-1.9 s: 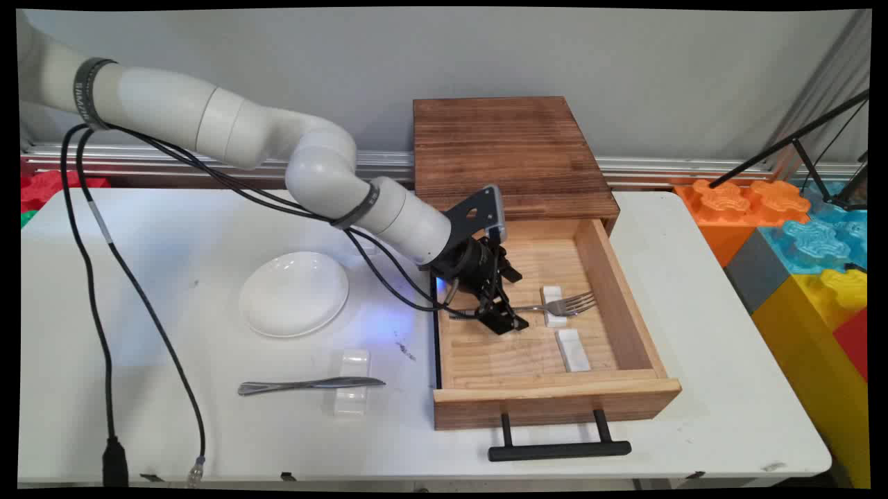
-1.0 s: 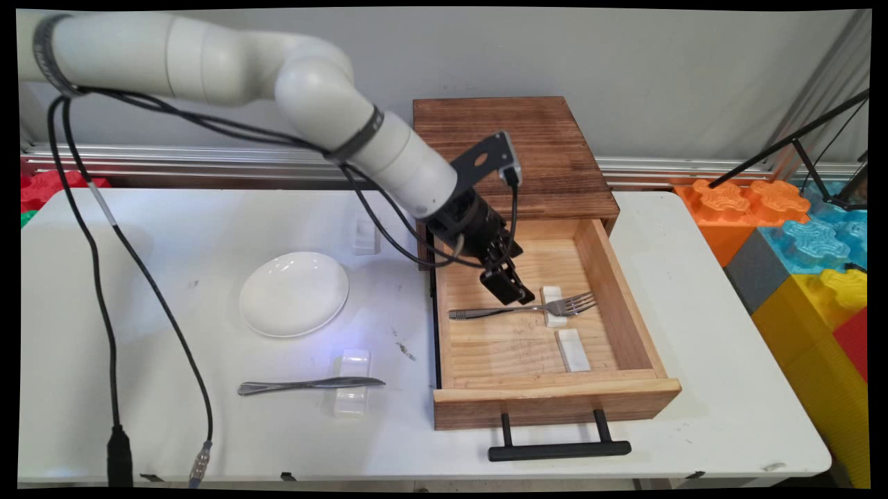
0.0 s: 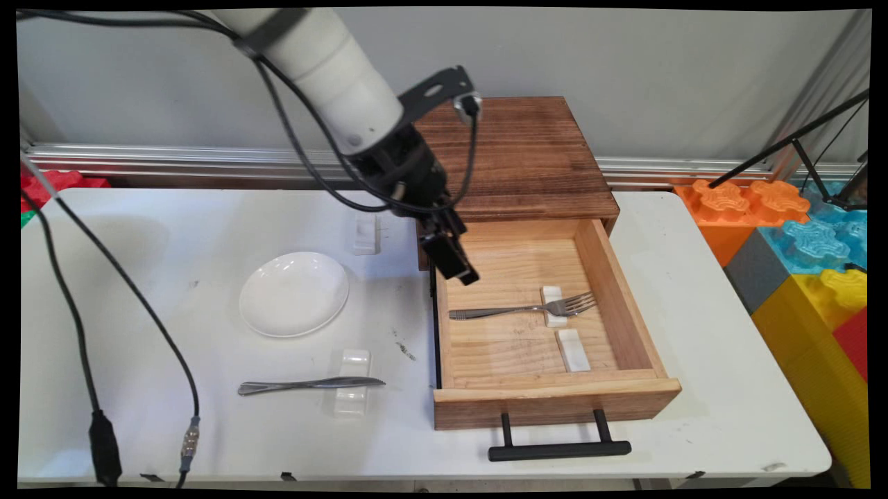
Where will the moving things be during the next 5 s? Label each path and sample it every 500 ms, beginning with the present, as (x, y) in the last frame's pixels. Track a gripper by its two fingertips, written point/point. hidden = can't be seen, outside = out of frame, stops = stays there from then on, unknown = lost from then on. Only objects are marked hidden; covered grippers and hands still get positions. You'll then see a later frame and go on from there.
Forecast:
black robot gripper: (475, 277)/(463, 229) (424, 288)/(417, 235) (374, 310)/(373, 255) (333, 343)/(338, 285) (311, 370)/(320, 310) (311, 386)/(320, 328) (312, 398)/(322, 340) (313, 403)/(322, 344) (312, 405)/(322, 348) (316, 388)/(321, 365) (319, 377)/(322, 367)

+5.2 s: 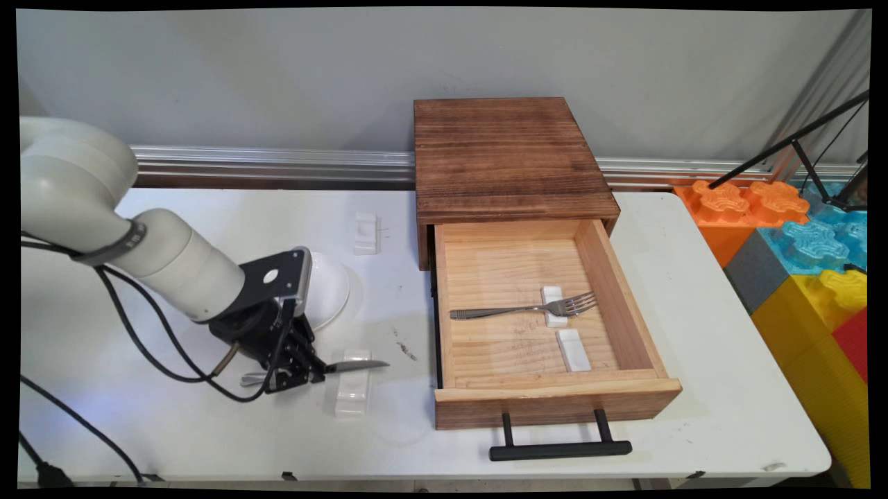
silver table knife: (314, 370) (306, 349) (341, 325) (380, 300) (421, 283) (468, 289) (515, 296) (540, 306) (548, 319) (547, 333) (544, 343)
black robot gripper: (320, 374)/(323, 365) (313, 355)/(314, 345) (348, 330)/(348, 321) (386, 305)/(386, 296) (426, 289)/(426, 279) (473, 295)/(471, 285) (520, 301)/(517, 291) (543, 311)/(541, 302) (551, 325)/(548, 315) (550, 339)/(548, 330) (548, 349)/(545, 339)

